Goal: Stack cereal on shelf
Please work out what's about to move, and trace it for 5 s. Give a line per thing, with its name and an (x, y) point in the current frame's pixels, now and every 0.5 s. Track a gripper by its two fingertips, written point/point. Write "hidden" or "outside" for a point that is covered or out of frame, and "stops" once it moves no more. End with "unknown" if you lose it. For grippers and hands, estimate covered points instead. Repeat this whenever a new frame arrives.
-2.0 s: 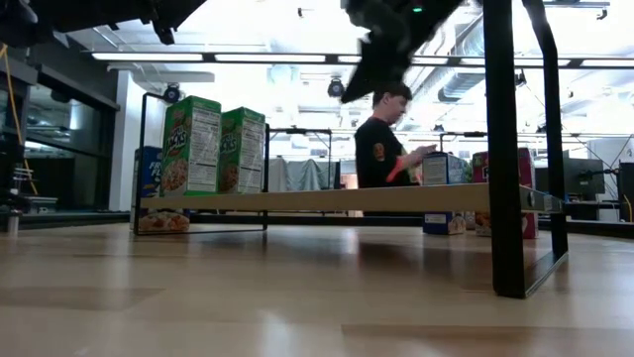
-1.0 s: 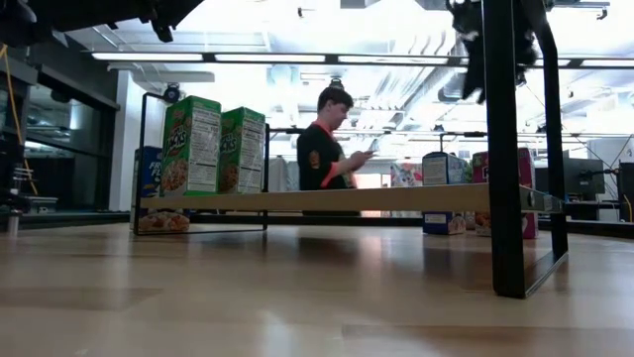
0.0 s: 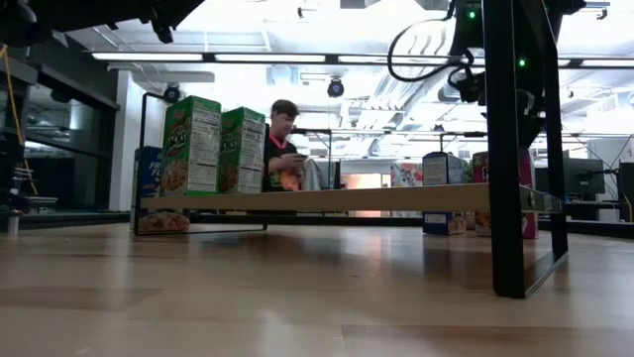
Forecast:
purple Raisin Bran box: (505, 193) (501, 185) (497, 177) (480, 151) (459, 121) (442, 91) (449, 109) (454, 117) stops
robot's right gripper: (496, 167)/(511, 164) (495, 178)/(507, 175) (493, 167)/(499, 166) (447, 49)/(454, 62) (437, 73)/(446, 78) (437, 68)/(447, 75) (452, 91)/(464, 96) (452, 102)/(465, 108) (447, 98)/(466, 109) (417, 35)/(438, 59) (379, 39)/(397, 55)

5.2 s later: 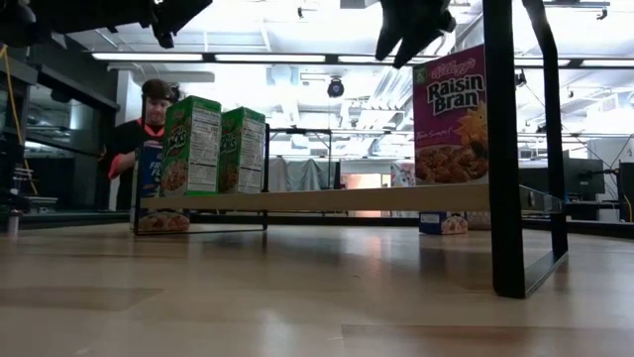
robot's left gripper: outside (186, 65)/(201, 63) (162, 154)/(163, 154) (151, 171)/(152, 171) (154, 190)/(154, 190) (147, 207)/(147, 207) (151, 185)/(151, 185) (153, 191)/(153, 191) (156, 188)/(156, 188) (174, 177)/(174, 177) (197, 129)/(197, 129)
robot's right gripper: (376, 62)/(394, 69) (368, 81)/(385, 85) (364, 80)/(379, 83) (362, 78)/(377, 82) (357, 75)/(373, 80) (356, 74)/(372, 80) (356, 74)/(371, 80) (350, 70)/(366, 77) stops

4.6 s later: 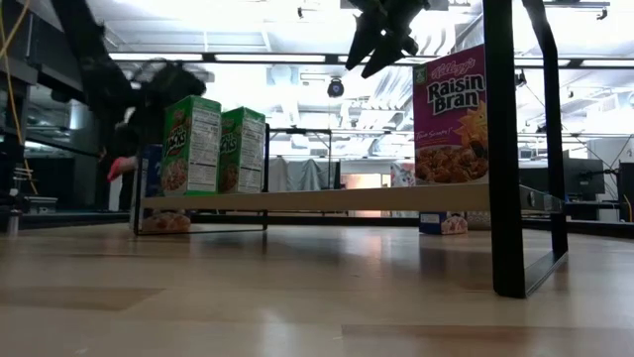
purple Raisin Bran box: hidden hidden hidden hidden hidden hidden hidden hidden (258, 20) (302, 43) (346, 67)
robot's left gripper: (176, 163)/(176, 163) (201, 118)/(201, 118) (208, 127)/(215, 129) (190, 172)/(207, 176) (185, 186)/(202, 190) (186, 192)/(193, 194) (192, 185)/(192, 185) (212, 92)/(212, 92) outside outside outside
robot's right gripper: (347, 67)/(362, 75) (347, 67)/(362, 75) (347, 67)/(361, 75) (347, 67)/(361, 75) (343, 63)/(358, 72) (342, 63)/(357, 72) (342, 62)/(357, 71) (343, 63)/(357, 71) (358, 35)/(370, 43) (366, 29)/(378, 39) (365, 28)/(378, 39)

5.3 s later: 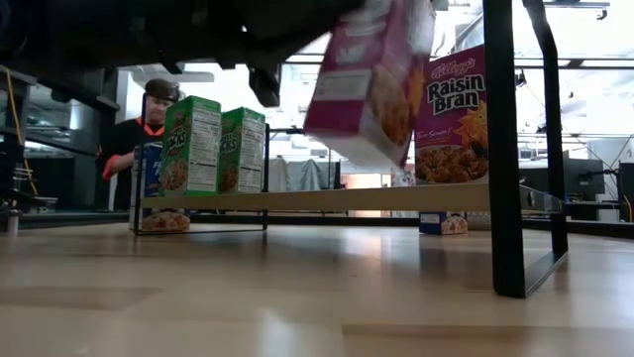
purple Raisin Bran box: (372, 80) (384, 87) (395, 93) (402, 99) (404, 105) (400, 106) (400, 106) (400, 106) (401, 104) (410, 101) (416, 101)
robot's left gripper: outside (377, 21)/(377, 21) (376, 45)/(376, 44) (373, 57)/(378, 38) (371, 66)/(377, 43) (338, 88)/(340, 74) (337, 137)/(337, 137) (341, 133)/(341, 133) (358, 110)/(358, 110) (372, 91)/(372, 91) (386, 71)/(386, 71)

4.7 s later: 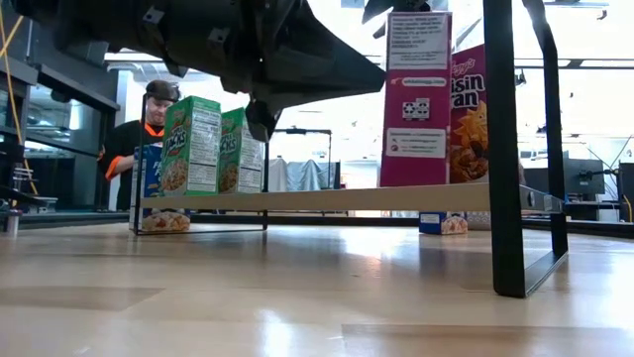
robot's left gripper: (380, 78)/(380, 78) (390, 73)/(390, 73) (397, 60)/(397, 60) (365, 91)/(365, 91) (374, 84)/(374, 84) (404, 83)/(404, 82) (420, 71)/(420, 71) (422, 86)/(422, 86) (411, 17)/(411, 17) (320, 92)/(320, 92) (378, 107)/(378, 107)

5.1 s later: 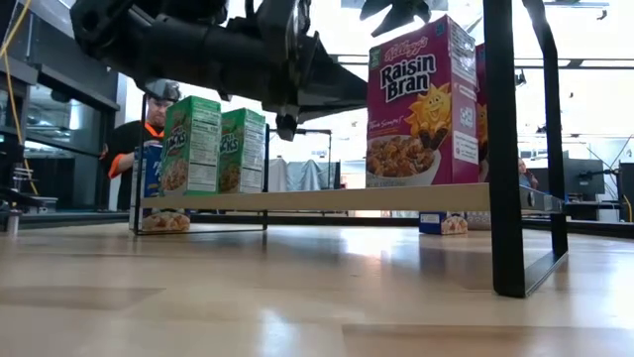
robot's left gripper: (379, 96)/(379, 96) (387, 74)/(387, 74) (318, 18)/(318, 18) (207, 39)/(210, 38) (169, 110)/(181, 105) (159, 152)/(173, 145) (160, 158)/(172, 151) (147, 157)/(158, 157) (158, 140)/(172, 137) (154, 141)/(168, 136) (155, 141)/(173, 135)

